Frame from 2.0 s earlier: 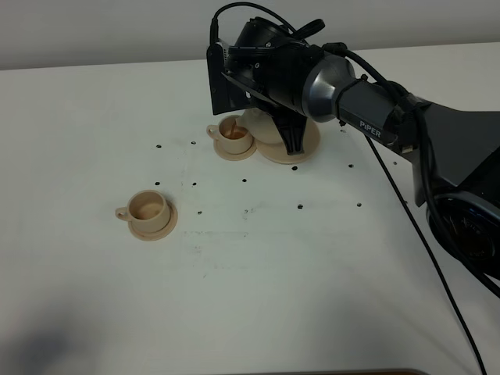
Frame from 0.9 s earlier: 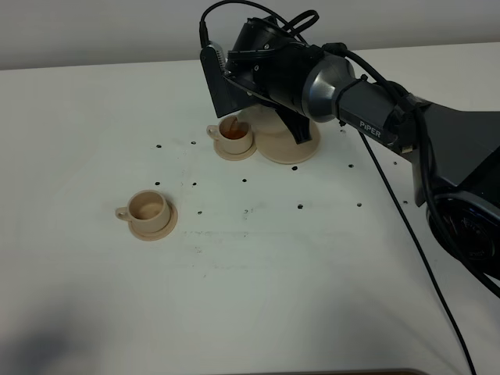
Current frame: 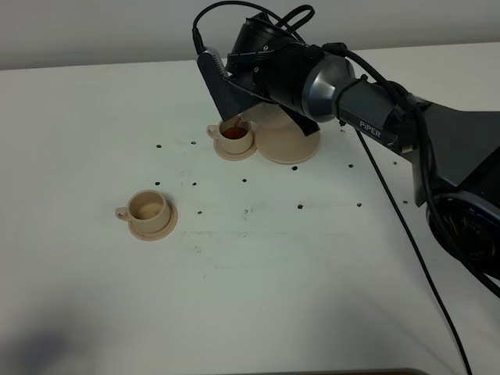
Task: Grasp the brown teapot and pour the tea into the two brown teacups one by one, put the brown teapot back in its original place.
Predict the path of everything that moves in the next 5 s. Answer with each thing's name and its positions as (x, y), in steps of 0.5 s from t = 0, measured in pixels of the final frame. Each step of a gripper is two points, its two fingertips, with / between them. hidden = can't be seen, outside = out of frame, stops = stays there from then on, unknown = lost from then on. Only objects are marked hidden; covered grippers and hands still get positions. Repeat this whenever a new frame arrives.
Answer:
brown teapot: (270, 105) (269, 101) (264, 97) (263, 94) (262, 94) (265, 101) (269, 118) (269, 125) (255, 121) (251, 154) (245, 166)
black robot gripper: (297, 99)/(294, 91) (295, 92)/(291, 84) (289, 86)/(284, 79) (287, 83)/(282, 76) (287, 82)/(282, 75) (291, 94)/(287, 86) (297, 119)/(296, 110) (296, 133)/(300, 124) (282, 136)/(290, 129) (279, 171)/(287, 164) (272, 184)/(281, 177)

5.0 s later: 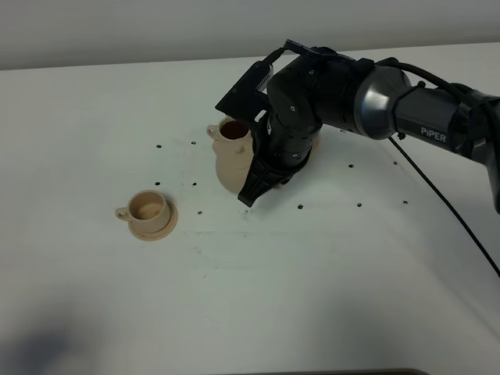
brown teapot: (245, 167) (201, 181) (183, 191) (178, 179) (174, 174) (175, 170) (176, 167) (176, 165) (173, 165) (168, 161) (165, 157)
black robot gripper: (272, 184)/(280, 177) (231, 193)/(235, 183) (215, 193)/(214, 182) (209, 172)/(205, 163) (204, 163)/(199, 154) (204, 157)/(199, 149) (205, 154)/(199, 146) (203, 150)/(197, 143) (200, 149)/(193, 142) (193, 142)/(184, 137) (189, 138)/(180, 133)

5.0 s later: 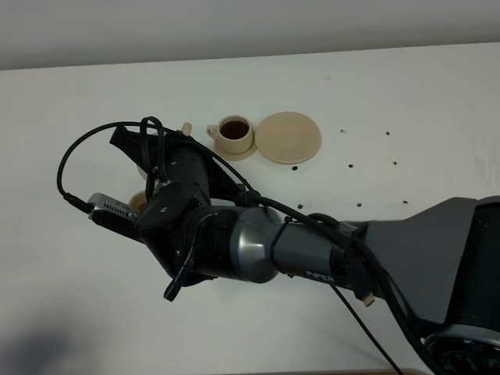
brown teapot: (165, 157) (161, 155) (155, 153) (152, 149) (159, 154) (172, 164) (176, 179) (176, 197) (175, 215) (213, 174) (269, 106)
black robot gripper: (188, 138)/(180, 133) (182, 135)/(172, 131) (170, 132)/(161, 130) (166, 128)/(157, 126) (178, 134)/(169, 131) (199, 145)/(191, 139) (206, 167)/(201, 159) (205, 195)/(204, 186) (204, 222)/(208, 213) (240, 188)/(247, 180) (293, 125)/(300, 119)

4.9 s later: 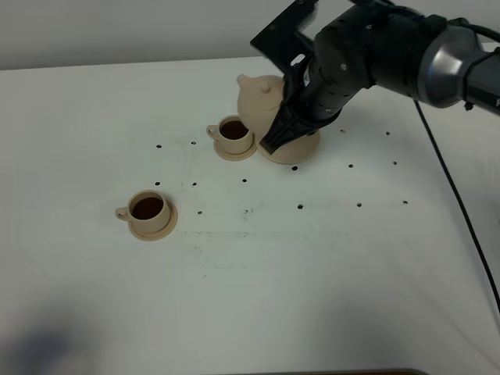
brown teapot: (266, 105) (285, 110) (288, 119) (287, 122) (288, 125) stops
black robot gripper: (291, 124)/(298, 118) (303, 132)/(311, 126) (305, 140)/(312, 135) (304, 143)/(312, 137) (303, 146)/(312, 141) (300, 152)/(324, 141) (384, 215)/(408, 203) (471, 280)/(494, 268) outside outside outside

